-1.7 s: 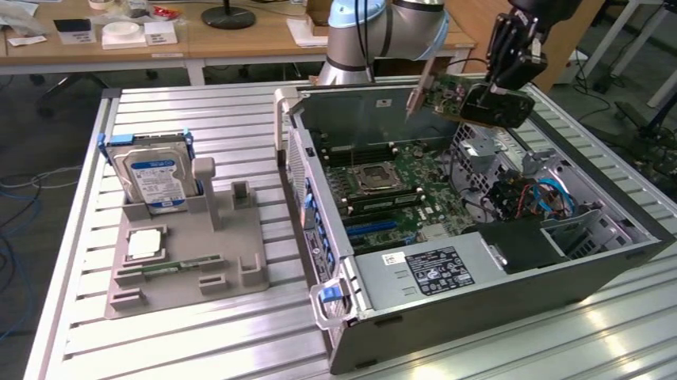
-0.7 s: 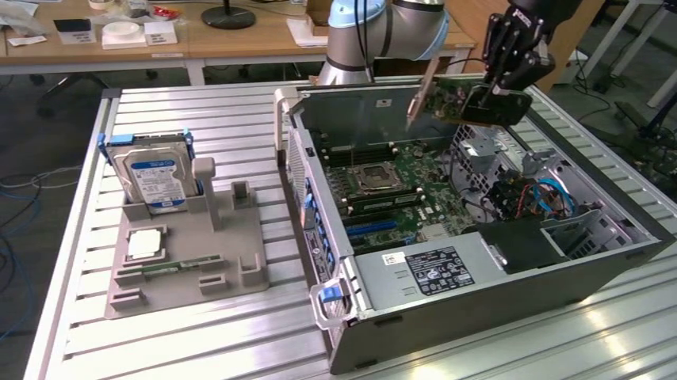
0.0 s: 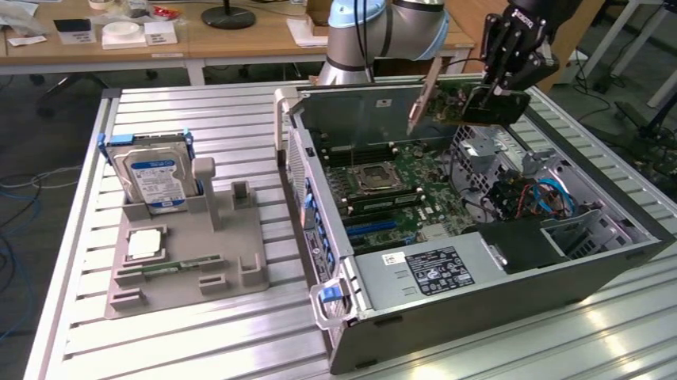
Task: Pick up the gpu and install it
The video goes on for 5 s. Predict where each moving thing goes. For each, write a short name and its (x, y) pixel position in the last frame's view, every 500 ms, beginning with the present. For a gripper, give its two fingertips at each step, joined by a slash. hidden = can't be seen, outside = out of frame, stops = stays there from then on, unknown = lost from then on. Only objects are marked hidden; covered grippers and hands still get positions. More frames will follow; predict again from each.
graphics card: (472, 102) (472, 103) (472, 103) (472, 103) (471, 104) (470, 106) (466, 108) (462, 111) (460, 114) (455, 119) (450, 122)
gripper: (482, 98)/(487, 105) (482, 98)/(487, 105) (481, 99)/(488, 106) (481, 99)/(488, 106) (482, 99)/(488, 107) (479, 100)/(486, 107) (476, 101)/(482, 108) (470, 103)/(476, 111) (472, 108)/(478, 115) (467, 112)/(473, 119) (462, 114)/(468, 122)

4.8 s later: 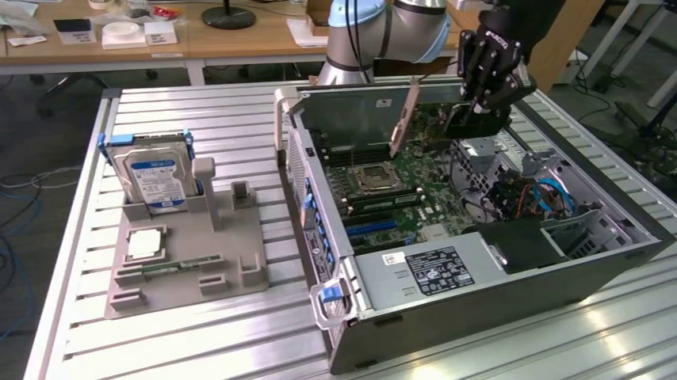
graphics card: (451, 121) (450, 123) (449, 125) (447, 129) (445, 133) (442, 136) (440, 138) (437, 141) (434, 146) (432, 150) (429, 154)
gripper: (463, 114)/(468, 122) (462, 114)/(468, 122) (460, 118)/(466, 126) (458, 122)/(463, 130) (455, 126)/(461, 134) (455, 127)/(461, 134) (450, 129)/(455, 137) (446, 134)/(452, 142) (443, 140)/(449, 148) (440, 144)/(446, 152) (439, 147)/(444, 155)

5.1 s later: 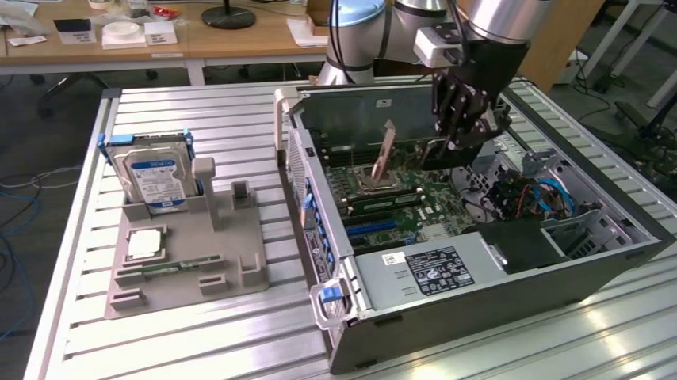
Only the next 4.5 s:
graphics card: (428, 155) (426, 158) (424, 160) (422, 162) (420, 166) (417, 170) (415, 174) (413, 178) (412, 181) (409, 184)
gripper: (438, 148)/(444, 156) (436, 153)/(441, 161) (435, 156)/(440, 164) (433, 156)/(438, 164) (430, 159)/(435, 168) (427, 164)/(432, 172) (425, 168)/(430, 176) (424, 170)/(429, 178) (422, 174)/(427, 182) (420, 178)/(425, 186)

